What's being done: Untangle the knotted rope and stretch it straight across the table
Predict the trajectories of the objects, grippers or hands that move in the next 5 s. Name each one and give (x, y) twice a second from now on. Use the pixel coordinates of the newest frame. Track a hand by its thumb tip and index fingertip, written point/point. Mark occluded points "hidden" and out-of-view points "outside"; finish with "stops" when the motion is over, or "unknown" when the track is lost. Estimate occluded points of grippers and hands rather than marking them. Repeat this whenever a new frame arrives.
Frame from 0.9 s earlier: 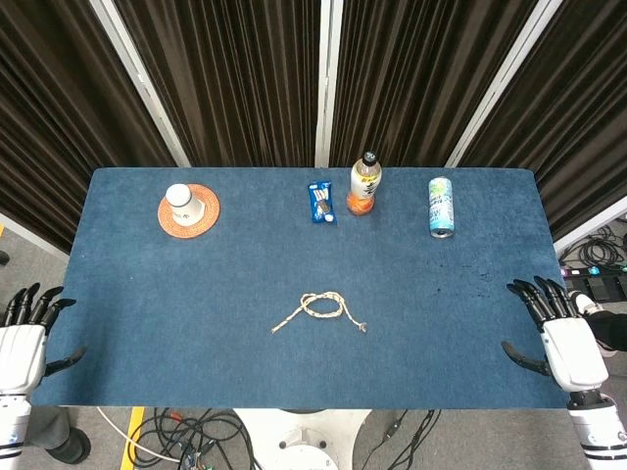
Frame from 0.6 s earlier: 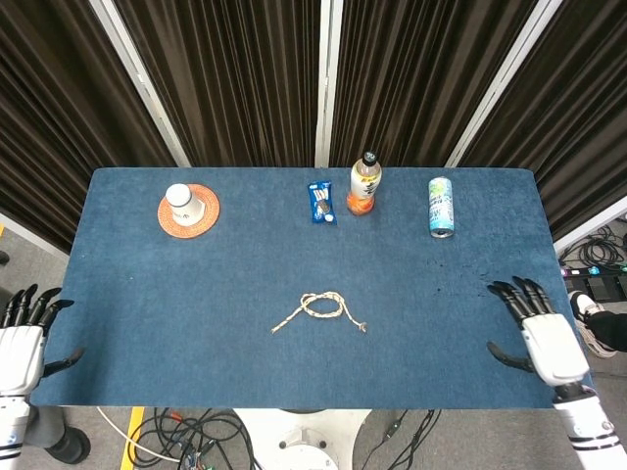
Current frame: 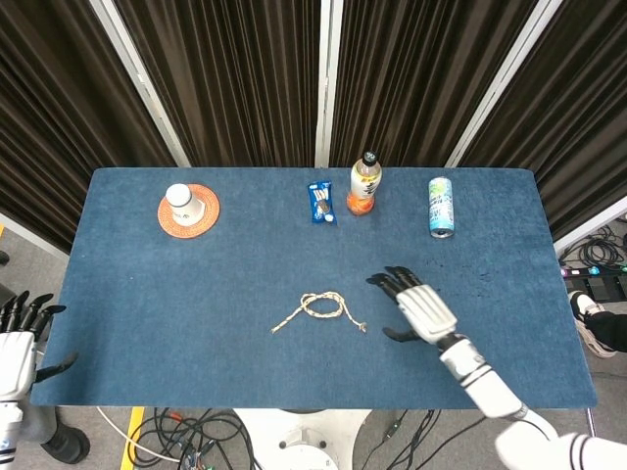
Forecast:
beige braided rope: (320, 308) (320, 308) (321, 306) (321, 305) (321, 305) (321, 305) (321, 305) (321, 304) (327, 302) (337, 298) (340, 298)
left robot hand: (77, 353)/(67, 307) (76, 353)/(64, 307) (75, 354)/(63, 308) (74, 354)/(62, 308) (73, 354)/(62, 309) (73, 354)/(61, 309) (103, 338)/(98, 292) (201, 320)/(208, 287) (276, 330)/(283, 298) (292, 329)/(293, 300) (291, 324)/(287, 302)
right robot hand: (383, 329)/(366, 280) (345, 325)/(327, 280) (355, 304)/(342, 263) (358, 302)/(350, 277) (357, 300)/(353, 289) (357, 297)/(354, 291) (357, 298)/(354, 291) (357, 296)/(355, 289) (377, 288)/(374, 281) (403, 281)/(400, 274) (408, 281)/(406, 274)

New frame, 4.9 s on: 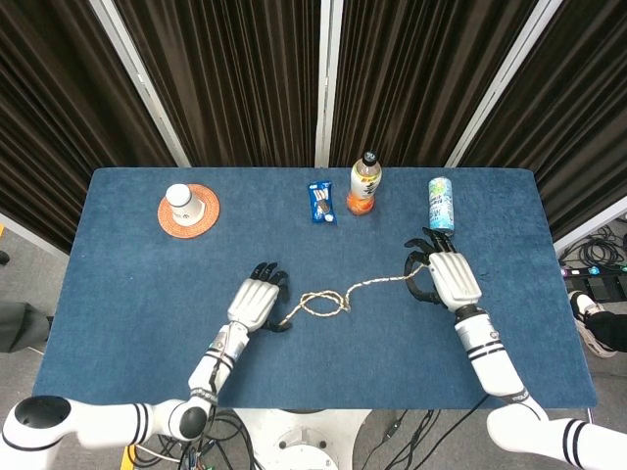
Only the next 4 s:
beige braided rope: (340, 298) (341, 298) (343, 298) (344, 297) (350, 295) (344, 296) (328, 291) (323, 298) (320, 296)
left robot hand: (291, 325)/(287, 302) (292, 321)/(285, 305) (291, 321)/(285, 313) (289, 321)/(287, 314) (282, 319)/(283, 311) (231, 297)/(231, 288) (183, 294)/(184, 285) (179, 297)/(178, 288) (181, 298)/(185, 272)
right robot hand: (408, 281)/(406, 274) (408, 282)/(406, 275) (411, 282)/(409, 275) (414, 282)/(412, 275) (424, 279)/(422, 272) (461, 281)/(460, 273) (472, 287)/(472, 280) (464, 298)/(464, 290) (461, 304)/(460, 269)

